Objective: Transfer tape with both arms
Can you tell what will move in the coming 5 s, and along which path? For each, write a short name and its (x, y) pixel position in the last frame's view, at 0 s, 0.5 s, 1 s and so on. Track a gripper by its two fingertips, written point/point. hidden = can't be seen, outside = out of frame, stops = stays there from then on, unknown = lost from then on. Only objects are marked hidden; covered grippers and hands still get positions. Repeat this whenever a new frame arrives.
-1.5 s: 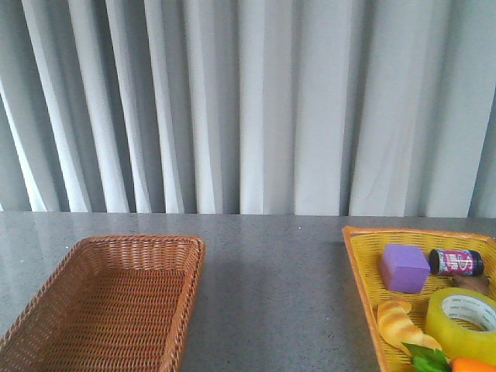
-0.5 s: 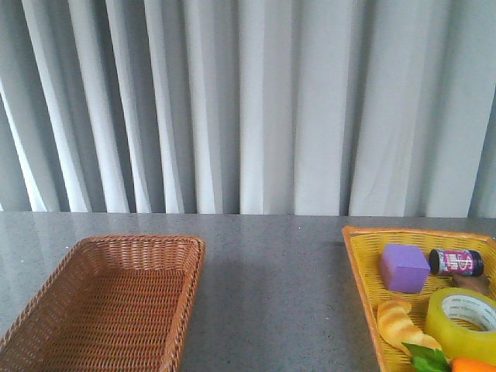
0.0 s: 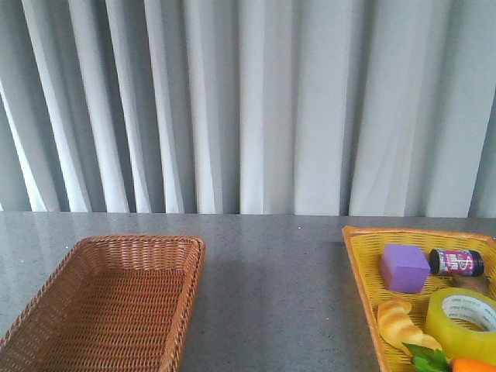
yellow tape roll: (467, 325) (467, 325) (467, 325) (467, 325) (467, 325) (467, 325) (467, 325) (467, 325) (466, 320) (462, 288) (368, 302)
robot's left gripper: outside outside outside outside outside/(10, 174) outside/(29, 180) outside/(32, 195) outside/(36, 199) stops
robot's right gripper: outside outside outside outside outside outside (481, 285)/outside (485, 314)/outside (494, 330)/outside outside (366, 228)/(377, 226)

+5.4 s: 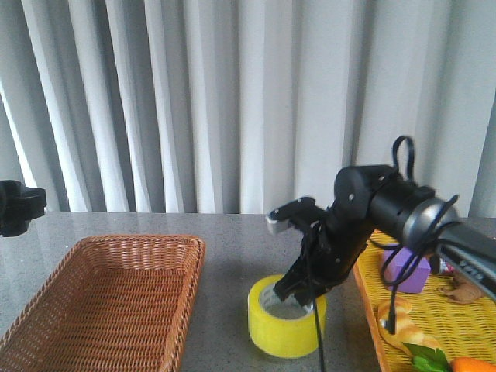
yellow tape roll: (287, 316) (288, 322) (290, 328) (291, 332) (291, 332) (291, 332) (291, 332) (282, 305) (257, 231) (187, 197) (125, 239)
robot's left gripper: outside/(36, 200) outside/(37, 204) (10, 207)/(50, 206) (62, 198)/(100, 200) (205, 201)/(235, 212) (243, 290)/(271, 300) (260, 305)/(288, 317) (265, 323)/(283, 328) (266, 259)/(278, 263) (143, 169)/(156, 172) (97, 261)/(109, 264)
robot's right gripper: (301, 299)/(310, 294) (295, 313)/(314, 303) (380, 162)/(405, 159) outside outside stops

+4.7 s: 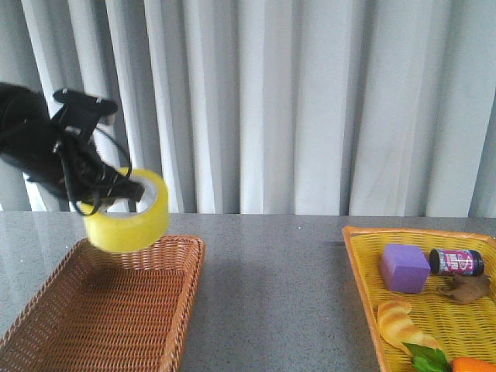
yellow tape roll: (125, 210) (124, 261) (124, 312) stops
robot's left gripper: (99, 196)/(113, 199) (108, 286)/(120, 288) (100, 303)/(113, 304) (97, 302)/(118, 303) (88, 260)/(120, 261) (68, 152)/(69, 152) (67, 157)/(67, 157) (68, 165)/(68, 165) (6, 177)/(6, 177) outside outside

